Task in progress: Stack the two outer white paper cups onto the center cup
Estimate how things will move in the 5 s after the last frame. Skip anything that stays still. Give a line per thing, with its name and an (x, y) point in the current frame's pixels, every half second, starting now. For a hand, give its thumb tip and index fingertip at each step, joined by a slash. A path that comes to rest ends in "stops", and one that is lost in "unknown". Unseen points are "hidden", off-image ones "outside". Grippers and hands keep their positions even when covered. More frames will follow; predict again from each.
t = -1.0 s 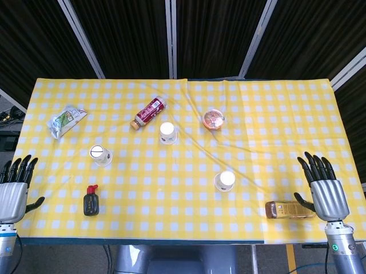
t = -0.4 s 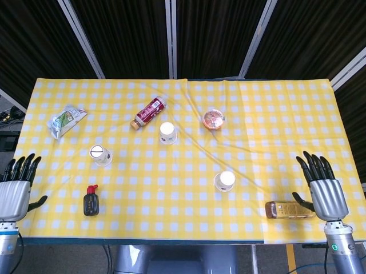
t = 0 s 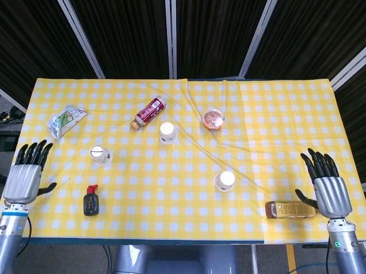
white paper cup with black line: (101, 155) (101, 155) (101, 155) (101, 157) (102, 148) (124, 131) (150, 123) (159, 124) (165, 125) (167, 129) (168, 132)
left robot hand: (55, 184)/(51, 144) (74, 166)/(77, 135) (90, 163)/(96, 138) (94, 162)/(99, 144) (96, 154)/(100, 137) (116, 138)/(121, 120) (142, 130)/(148, 112) (152, 130)/(158, 113) (155, 132)/(164, 105) (134, 140)/(141, 102) (93, 164)/(94, 124)
right robot hand: (296, 190)/(301, 154) (300, 189)/(306, 153) (305, 187)/(313, 151) (306, 187)/(315, 150) (307, 186)/(316, 150) (311, 184)/(320, 149) (315, 182)/(326, 147) (316, 182)/(328, 146) (316, 182)/(328, 147) (313, 183)/(323, 148) (296, 181)/(300, 151)

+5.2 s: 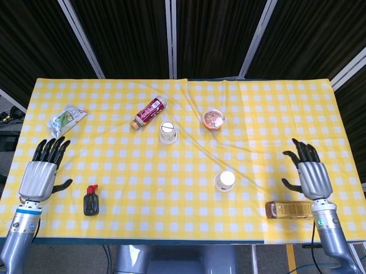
white paper cup: (225, 181) (225, 181) (225, 181) (225, 181) (225, 181) (222, 175) (202, 148) (185, 132) (176, 126) (170, 126) (168, 128)
left robot hand: (71, 180)/(70, 141) (68, 180)/(63, 140) (69, 182)/(65, 140) (70, 181)/(66, 140) (70, 181)/(66, 140) (70, 180)/(65, 139) (69, 180)/(64, 139) stops
right robot hand: (283, 180)/(284, 153) (241, 197)/(234, 171) (234, 192)/(228, 170) (230, 190)/(224, 169) (229, 188)/(224, 170) (226, 182)/(223, 165) (207, 156)/(204, 139) (190, 141)/(188, 123) (180, 135)/(179, 117) (173, 134)/(172, 117) (175, 133)/(172, 106)

